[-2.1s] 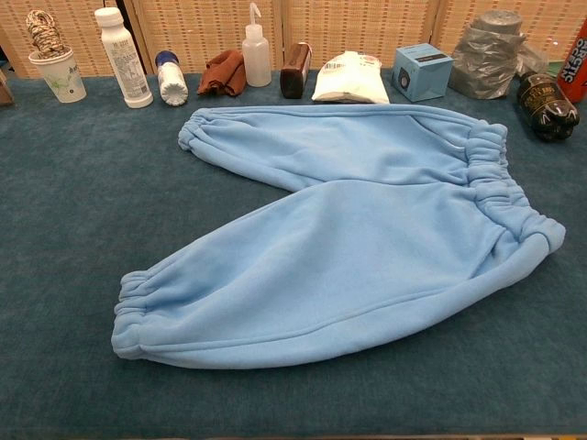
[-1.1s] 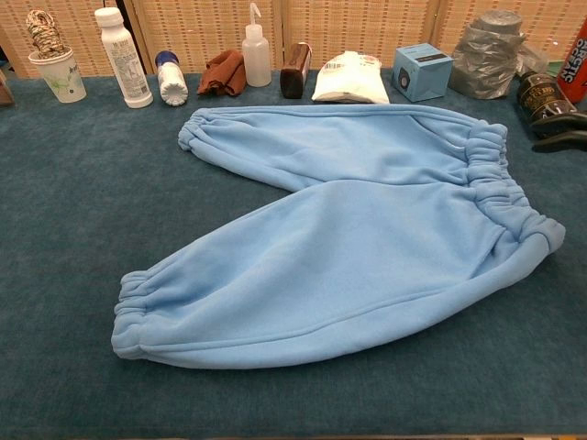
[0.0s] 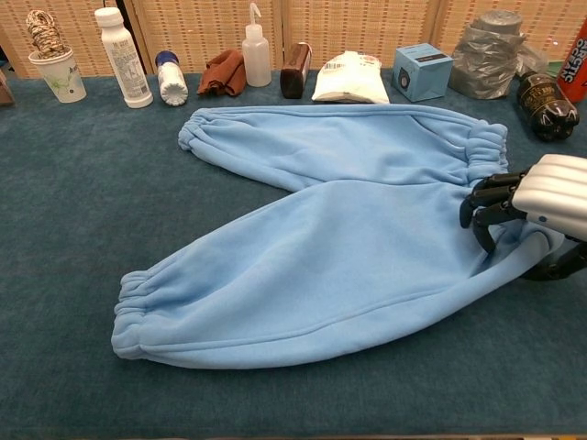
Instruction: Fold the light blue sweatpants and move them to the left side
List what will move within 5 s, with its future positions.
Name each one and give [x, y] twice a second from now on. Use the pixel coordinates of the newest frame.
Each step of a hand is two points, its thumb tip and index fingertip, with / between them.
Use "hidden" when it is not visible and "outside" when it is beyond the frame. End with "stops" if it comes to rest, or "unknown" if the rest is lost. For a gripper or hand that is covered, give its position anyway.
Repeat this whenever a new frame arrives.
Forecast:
light blue sweatpants: [347, 234] [345, 232] [344, 231] [343, 229] [342, 228] [342, 221] [339, 206] [330, 183] [329, 152] [341, 128] [352, 124]
left robot hand: outside [0, 211]/[28, 101] [56, 279]/[118, 161] [118, 354]/[214, 230] [134, 361]/[226, 255] [154, 327]/[208, 273] [162, 268]/[174, 254] [156, 174]/[164, 161] [161, 114]/[167, 100] [175, 89]/[178, 77] [193, 89]/[197, 76]
right robot hand: [521, 273]/[492, 252] [519, 255]/[499, 239] [518, 246]/[498, 229] [517, 241]/[499, 224] [519, 239]/[501, 220] [523, 234]/[505, 216] [520, 218]/[502, 199] [488, 164]/[475, 142] [448, 110]/[443, 88] [443, 80]/[446, 58] [452, 74]/[458, 54]

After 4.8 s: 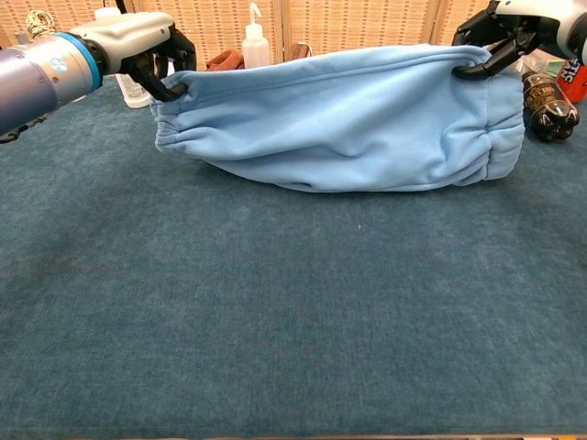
light blue sweatpants: [350, 123] [354, 126] [358, 130] [353, 141] [353, 141] [353, 141] [353, 141] [353, 141] [353, 142] [353, 143] [373, 142]
left robot hand: [186, 88]/[189, 76] [203, 90]/[208, 76] [214, 92]/[226, 48] [219, 84]/[232, 19] [176, 87]/[183, 0] outside outside outside outside outside outside
right robot hand: [453, 71]/[459, 51] [451, 78]/[458, 59] [451, 80]/[454, 61] [458, 79]/[446, 0] [533, 78]/[550, 0] [565, 150]/[502, 56] [525, 167]/[455, 89] [499, 175]/[426, 117] [493, 174]/[433, 132] [484, 173]/[441, 136] [512, 163]/[476, 127]

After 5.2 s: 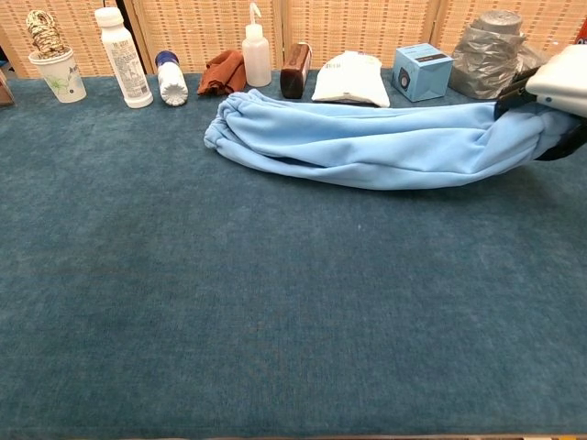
light blue sweatpants: [387, 141] [389, 141] [346, 140] [322, 134] [315, 131] stops
left robot hand: outside outside outside outside outside outside outside [138, 123]/[195, 1] [216, 148]/[283, 70] [239, 147]/[303, 72] [235, 166]/[294, 91]
right robot hand: [535, 158]/[498, 121] [531, 136]/[488, 93] [416, 118]/[375, 78] [351, 107]/[314, 66] [320, 103]/[281, 42] [306, 90]/[275, 0] [470, 68]/[477, 0] outside outside outside outside

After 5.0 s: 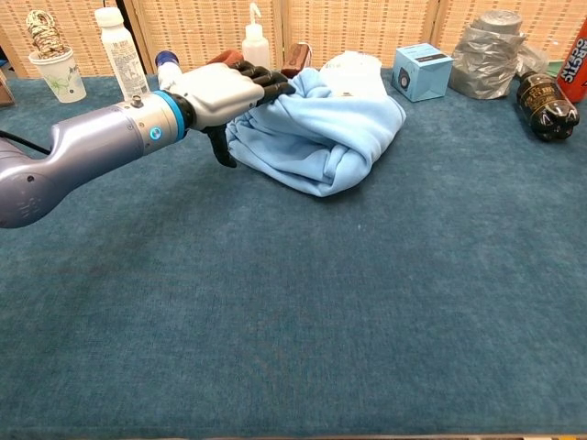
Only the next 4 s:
light blue sweatpants: [316, 131] [316, 131] [317, 131] [313, 125] [290, 107] [211, 81] [89, 82] [27, 121] [33, 145]
left robot hand: [235, 166]/[294, 91] [245, 169]/[300, 93] [255, 156]/[300, 99] [254, 139]/[290, 94] [235, 112]/[268, 66] [165, 69]/[193, 23] [94, 42]/[115, 0] outside outside

